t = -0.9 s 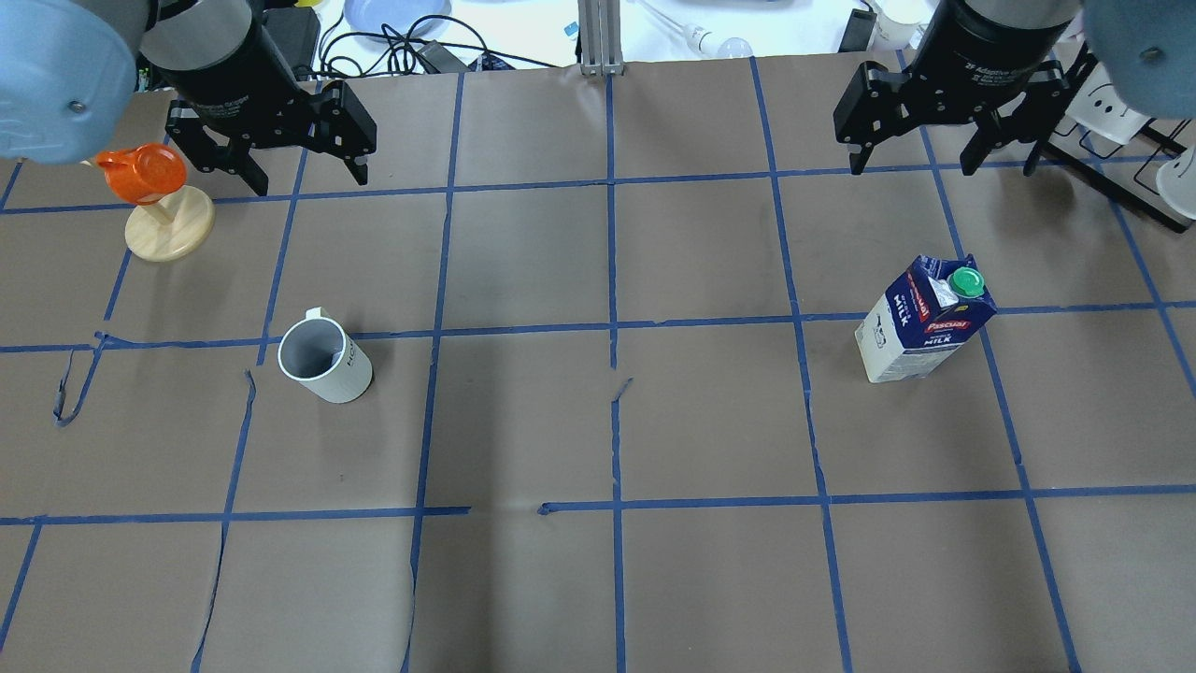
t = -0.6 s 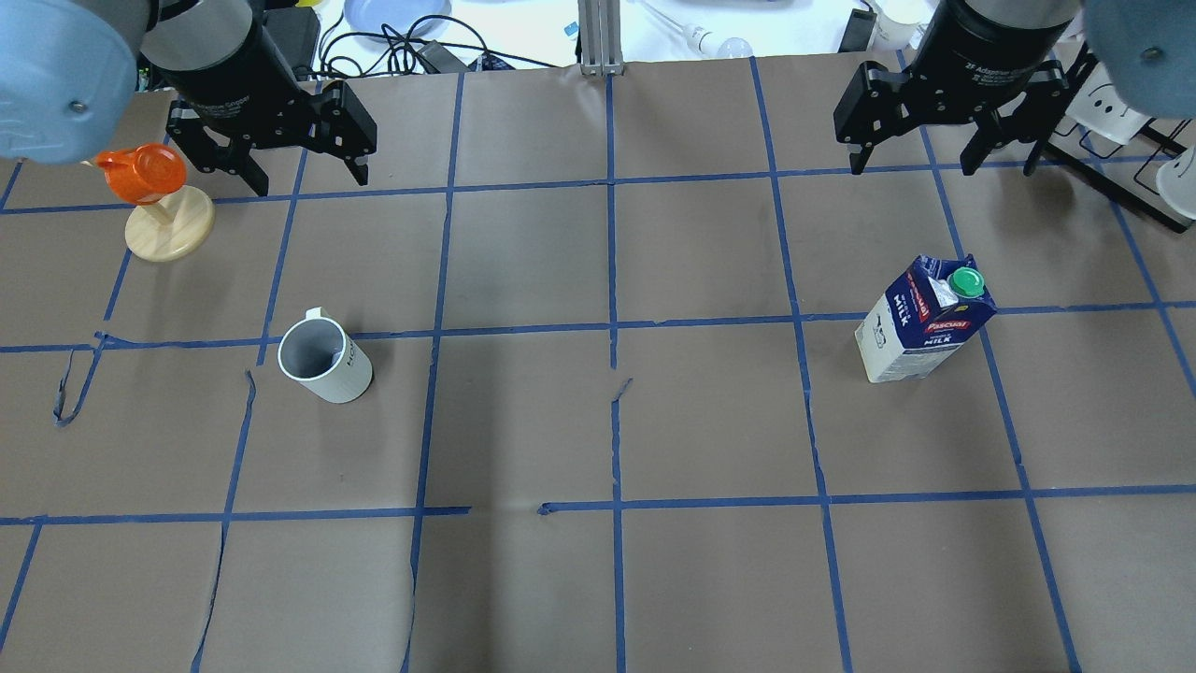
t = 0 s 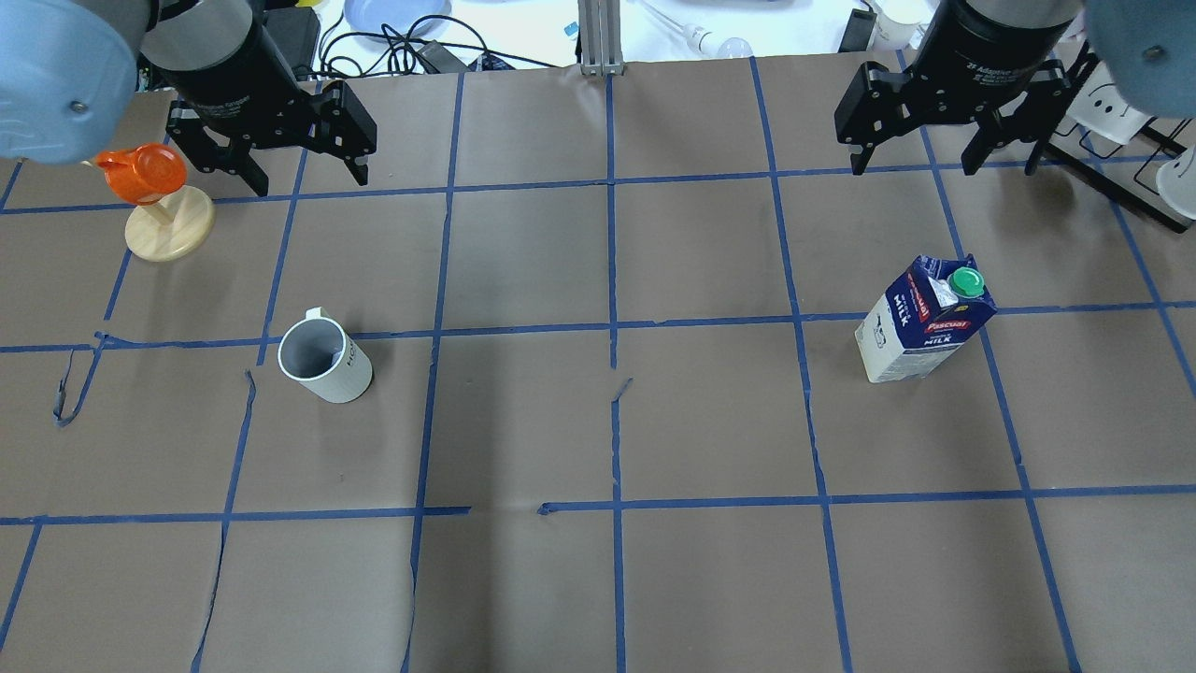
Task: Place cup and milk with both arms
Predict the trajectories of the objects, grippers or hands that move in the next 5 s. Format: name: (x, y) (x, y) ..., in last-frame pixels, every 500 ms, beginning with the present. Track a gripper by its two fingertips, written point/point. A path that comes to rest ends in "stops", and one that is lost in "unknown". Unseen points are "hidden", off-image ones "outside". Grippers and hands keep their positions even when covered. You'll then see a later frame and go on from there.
white mug: (325, 357) (325, 357) (325, 357) (325, 357) (325, 357) (325, 357) (325, 357) (325, 357) (325, 357) (332, 333) (422, 284)
robot's left gripper: (269, 189)/(361, 178) (269, 193)/(360, 182) (270, 201)/(361, 190) (241, 204)/(331, 194) (178, 259)/(258, 250) (216, 307)/(288, 299) (240, 344)/(309, 336) (255, 358)/(313, 352) (280, 357)/(300, 355) (292, 339)/(294, 339) (388, 255)/(391, 255)
robot's right gripper: (858, 167)/(960, 168) (861, 168)/(963, 168) (860, 168)/(961, 169) (860, 165)/(962, 166) (865, 172)/(966, 170) (917, 211)/(1009, 201) (927, 257)/(1009, 248) (915, 279)/(993, 271) (910, 298)/(982, 291) (919, 304)/(970, 299) (925, 301)/(966, 297)

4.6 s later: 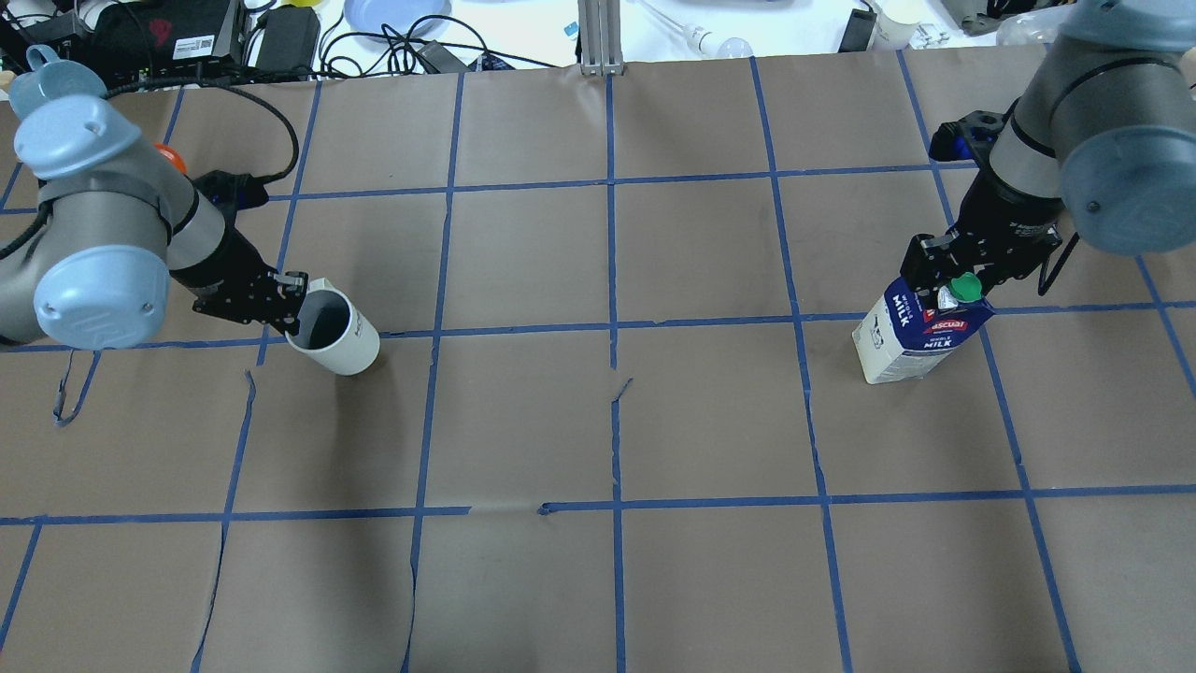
white mug: (333, 329) (437, 277) (542, 224) (579, 213) (588, 217) stops
blue and white milk carton: (919, 325) (923, 310) (926, 294) (912, 256) (890, 208) (837, 185) (749, 187) (689, 198) (668, 210) stops
robot's left gripper: (295, 329)/(297, 329) (412, 250)/(414, 249) (522, 223)/(524, 222) (558, 213)/(560, 212) (560, 214)/(571, 209) (471, 180)/(529, 160) (336, 146)/(412, 133) (289, 134)/(378, 122) (281, 145)/(371, 133) stops
robot's right gripper: (921, 304)/(968, 299) (925, 300)/(967, 296) (931, 279)/(974, 275) (918, 248)/(962, 244) (896, 183)/(940, 178) (837, 154)/(879, 150) (742, 160)/(783, 160) (671, 170)/(711, 173) (647, 186)/(687, 189) (642, 188)/(696, 190) (638, 160)/(715, 163)

